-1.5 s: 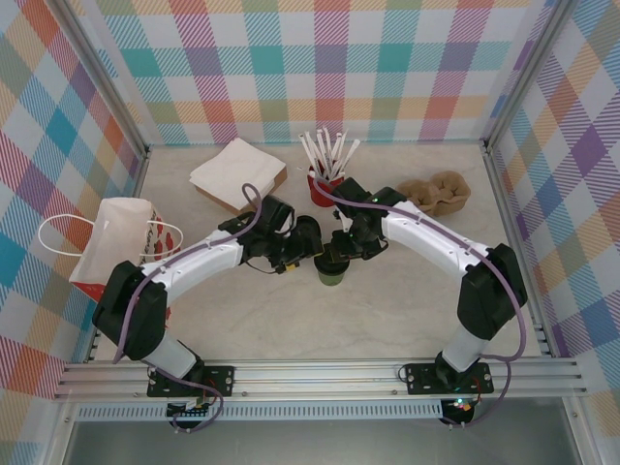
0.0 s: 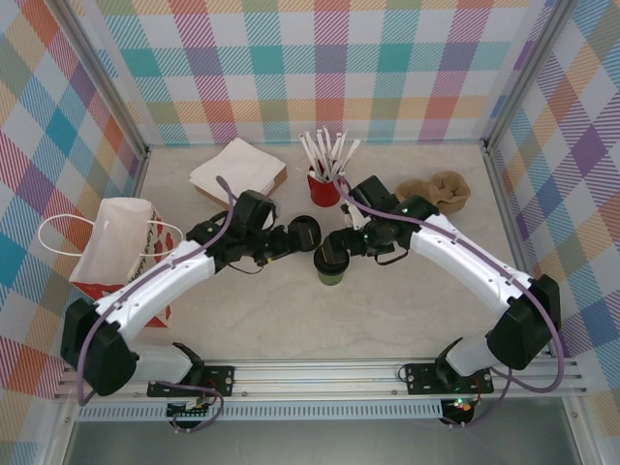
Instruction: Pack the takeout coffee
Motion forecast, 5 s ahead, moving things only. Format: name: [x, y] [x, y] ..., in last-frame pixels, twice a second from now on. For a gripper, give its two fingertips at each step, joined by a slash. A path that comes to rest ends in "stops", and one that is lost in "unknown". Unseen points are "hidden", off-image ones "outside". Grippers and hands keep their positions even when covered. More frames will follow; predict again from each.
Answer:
green coffee cup with black lid: [331, 265] [331, 265] [331, 265] [331, 265] [330, 264] [334, 264] [361, 271] [401, 264] [417, 250] stops
robot's left gripper: [282, 252]/[308, 242] [243, 251]/[274, 241] [216, 235]/[253, 227] [215, 235]/[252, 226] [215, 235]/[253, 226] [215, 237]/[253, 228] [215, 237]/[253, 229] [216, 238]/[254, 229] [217, 236]/[255, 228] [206, 223]/[246, 214] [136, 214]/[183, 202]
robot's right gripper: [330, 255]/[363, 248] [332, 257]/[366, 250] [320, 268]/[353, 257] [317, 268]/[349, 256] [316, 271]/[347, 258] [318, 272]/[345, 259] [341, 279]/[369, 267] [394, 264]/[425, 265] [403, 244]/[432, 247] [401, 243]/[436, 246] [413, 227]/[450, 231]

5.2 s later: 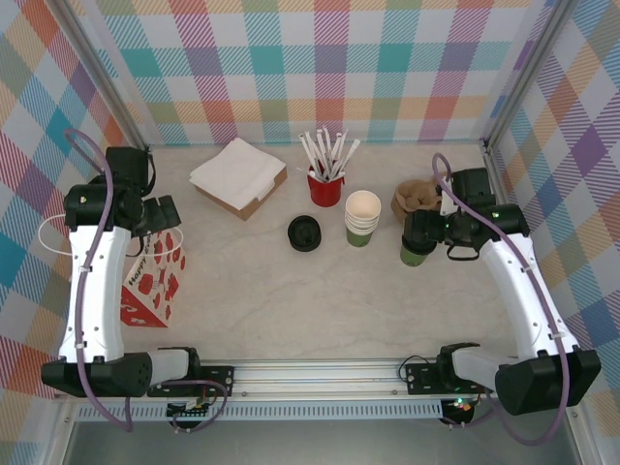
red and white paper bag: [129, 263] [129, 263] [132, 263] [162, 264] [209, 262] [233, 262] [260, 262] stops
robot's left gripper: [118, 232]/[163, 218] [132, 229]/[170, 217] [154, 226]/[163, 223] [164, 224]/[166, 224] [225, 217]/[226, 217] [256, 217]/[257, 216] [259, 212]/[284, 209] [202, 212]/[242, 207] [172, 211]/[219, 206] [171, 208]/[220, 203] [178, 212]/[226, 207]
robot's right gripper: [411, 228]/[448, 232] [408, 235]/[444, 239] [408, 236]/[443, 240] [408, 236]/[443, 240] [413, 231]/[449, 235] [420, 222]/[456, 227] [421, 194]/[450, 194] [420, 191]/[441, 189] [424, 194]/[438, 193] [427, 195]/[439, 193] [432, 188]/[443, 187]

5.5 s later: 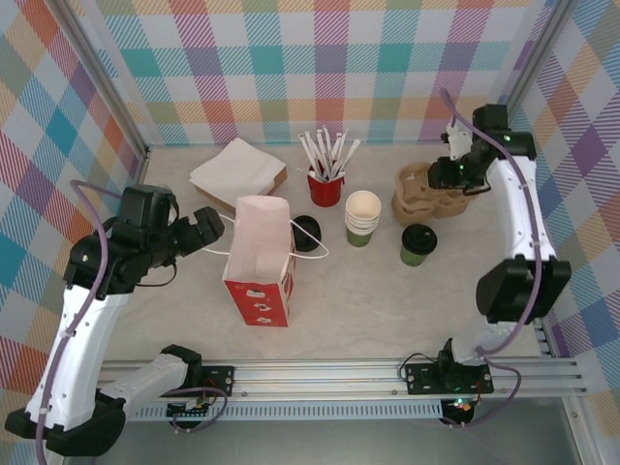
red and white paper bag: [261, 261] [261, 261] [261, 261] [260, 260] [265, 258] [274, 256] [279, 256] [281, 255] [284, 254] stops
brown pulp cup carrier: [437, 182] [370, 193] [292, 200] [253, 214] [267, 225] [271, 231] [272, 236] [273, 239] [272, 239] [273, 235] [278, 235]
robot's left gripper: [177, 241]/[214, 223] [207, 262]/[237, 243] [214, 269]/[240, 253] [213, 267]/[235, 255] [212, 268]/[234, 255] [214, 270]/[234, 258] [221, 268]/[233, 261] [227, 255]/[232, 253] [230, 250]/[231, 249] [229, 253]/[238, 248] [231, 256]/[246, 249]
robot's right gripper: [432, 182]/[444, 181] [385, 193]/[394, 194] [291, 194]/[296, 193] [253, 212]/[259, 212] [266, 224]/[273, 222] [271, 228]/[279, 224] [275, 230]/[283, 224] [276, 238]/[283, 231] [273, 230]/[281, 223] [280, 229]/[287, 223] [281, 229]/[289, 223]

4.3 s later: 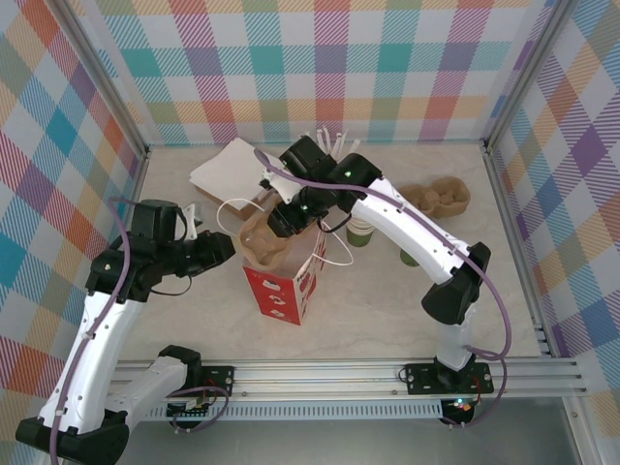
brown pulp cup carrier: [271, 235] [276, 235] [280, 235] [285, 235] [286, 240] [287, 249] [289, 255] [290, 258] [292, 261] [293, 265] hidden
robot's left gripper: [228, 251]/[235, 247] [229, 257]/[243, 250] [235, 256]/[248, 250] [240, 256]/[245, 254] [244, 256]/[245, 255] stops
robot's right gripper: [274, 229]/[282, 222] [282, 229]/[289, 223] [282, 229]/[290, 223] [285, 229]/[293, 223] [289, 231]/[296, 225] [290, 247]/[297, 240] [292, 251]/[298, 244] [291, 258]/[298, 251] [293, 263]/[299, 256] [293, 273]/[299, 265] [296, 279]/[303, 271]

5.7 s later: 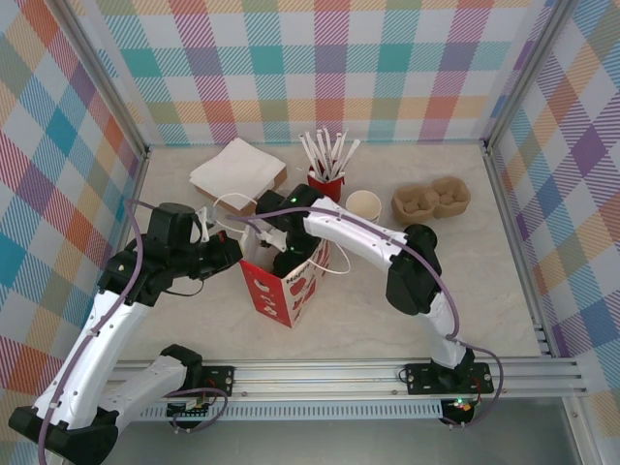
red and white paper bag: [285, 259] [281, 255] [280, 254] [280, 254] [280, 254] [280, 254] [280, 254] [280, 254] [267, 258] [263, 259] [261, 259]
brown pulp cup carrier: hidden [289, 267] [287, 267] [287, 267] [287, 267] [287, 267] [287, 267] [287, 267] [270, 271] stops
robot's left gripper: [242, 251]/[243, 251] [242, 255]/[242, 254] [233, 259]/[248, 252] [207, 249]/[234, 239] [199, 222]/[230, 219] [229, 190]/[259, 196] [257, 188]/[281, 197] [268, 193]/[273, 195] [243, 210]/[243, 210] [236, 207]/[241, 205] [210, 210]/[238, 200]
robot's right gripper: [291, 282]/[305, 265] [272, 250]/[296, 226] [286, 216]/[314, 197] [319, 207]/[355, 192] [370, 211]/[408, 206] [381, 232]/[420, 228] [384, 235]/[424, 231] [384, 237]/[424, 234] [396, 231]/[435, 233] [406, 253]/[443, 259] [403, 250]/[437, 257]

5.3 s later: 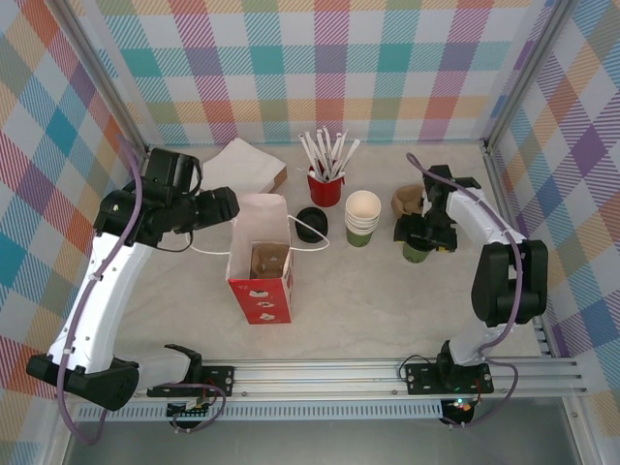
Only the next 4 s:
green coffee cup with black lid: [419, 242] [419, 242] [419, 241] [420, 240] [424, 244] [425, 250] [424, 252] [421, 245] [406, 225]
red and white paper bag: [261, 259] [261, 259] [261, 259] [261, 259] [261, 259] [261, 259] [260, 258] [297, 252] [305, 256]
brown pulp cup carrier: [269, 272] [269, 272] [269, 272] [269, 272] [269, 272] [269, 272] [269, 272] hidden [306, 272]
robot's left gripper: [199, 214]/[230, 205] [197, 217]/[229, 208] [197, 219]/[230, 210] [197, 219]/[230, 210] [202, 206]/[238, 204] [225, 179]/[254, 193] [250, 194]/[265, 203] [264, 204]/[265, 205] [272, 214]/[273, 215]
robot's right gripper: [401, 241]/[435, 248] [400, 240]/[434, 245] [402, 241]/[436, 245] [403, 242]/[434, 244] [407, 243]/[436, 244] [407, 251]/[437, 253] [406, 251]/[436, 254] [403, 243]/[433, 247] [393, 218]/[426, 217]

